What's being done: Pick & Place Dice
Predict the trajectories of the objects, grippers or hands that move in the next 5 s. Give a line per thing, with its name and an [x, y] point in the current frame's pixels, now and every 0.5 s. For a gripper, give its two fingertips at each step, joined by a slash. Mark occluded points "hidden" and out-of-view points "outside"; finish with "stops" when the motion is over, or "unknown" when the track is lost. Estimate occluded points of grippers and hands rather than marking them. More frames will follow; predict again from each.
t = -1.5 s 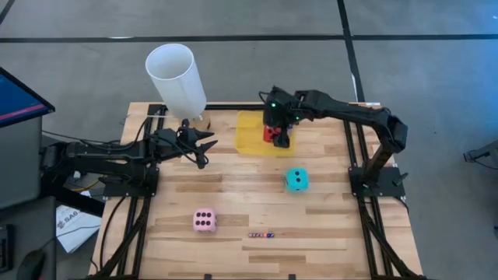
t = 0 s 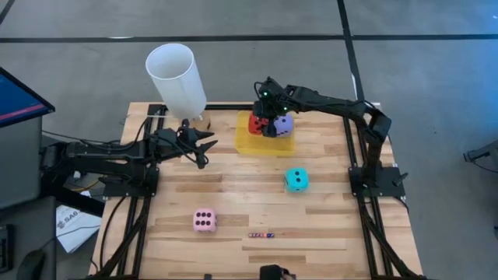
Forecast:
robot's left gripper: [215, 134]/[217, 140] [215, 133]/[217, 140] [221, 133]/[224, 139] [233, 125]/[236, 130] [247, 123]/[250, 127] [252, 118]/[255, 122] [256, 116]/[258, 119] [263, 115]/[265, 119] stops

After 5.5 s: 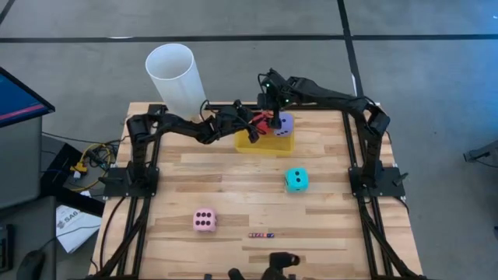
robot's right gripper: [264, 120]/[265, 102] [271, 118]/[272, 102] [266, 106]/[268, 90] [272, 85]/[279, 68] [281, 99]/[291, 82] [291, 117]/[301, 101] [287, 128]/[297, 114] [289, 126]/[299, 113] [289, 126]/[299, 113] [290, 125]/[299, 114] [296, 124]/[297, 123]

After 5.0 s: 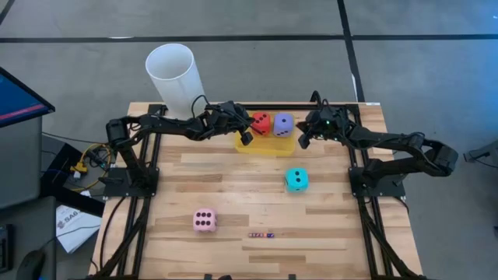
robot's right gripper: [296, 124]/[297, 123] [304, 118]/[304, 118] [300, 127]/[300, 127] [299, 122]/[299, 122] [298, 123]/[298, 123] [297, 123]/[297, 123] [293, 126]/[293, 126] [294, 123]/[294, 123] [288, 124]/[288, 124] [285, 121]/[285, 121] [287, 116]/[287, 116]

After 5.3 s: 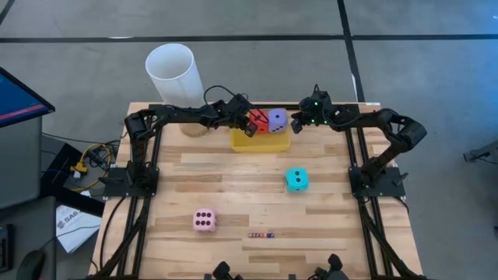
robot's left gripper: [249, 121]/[249, 121] [248, 121]/[248, 121] [249, 121]/[249, 121] [249, 121]/[249, 121] [247, 119]/[247, 119] [253, 119]/[253, 119] [252, 110]/[252, 110] [244, 127]/[244, 127] [233, 130]/[233, 131] stops

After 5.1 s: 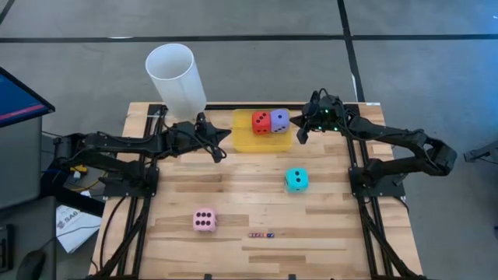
robot's right gripper: [289, 119]/[289, 119] [289, 136]/[289, 136] [294, 162]/[294, 162] [299, 174]/[299, 173] [300, 180]/[299, 168] [298, 183]/[295, 164] [297, 181]/[295, 163] [296, 182]/[294, 163] [296, 182]/[294, 162] [295, 185]/[293, 165] [295, 187]/[294, 167]

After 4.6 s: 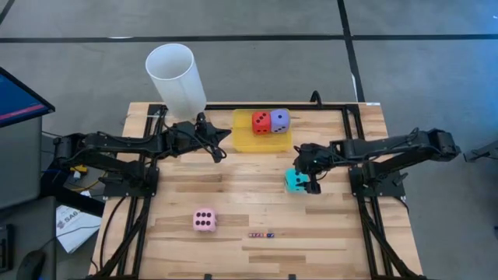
teal die: [296, 180] [296, 180] [296, 180] [296, 180] [297, 180] [295, 168] [292, 153] [289, 138] [286, 136] [283, 133] [279, 130]
robot's left gripper: [231, 131]/[231, 131] [231, 131]/[231, 131] [231, 131]/[231, 131] [231, 131]/[231, 131] [231, 131]/[231, 131] [231, 131]/[231, 131] [231, 131]/[231, 131] [231, 131]/[231, 131] [232, 129]/[232, 129] [241, 124]/[241, 125] [258, 127]/[258, 127]
robot's right gripper: [295, 185]/[293, 165] [296, 187]/[294, 168] [296, 187]/[294, 168] [296, 189]/[294, 170] [296, 191]/[295, 172] [295, 189]/[294, 170] [288, 167]/[289, 147] [289, 149]/[287, 129] [281, 137]/[282, 117] [280, 139]/[280, 120] [278, 140]/[277, 122]

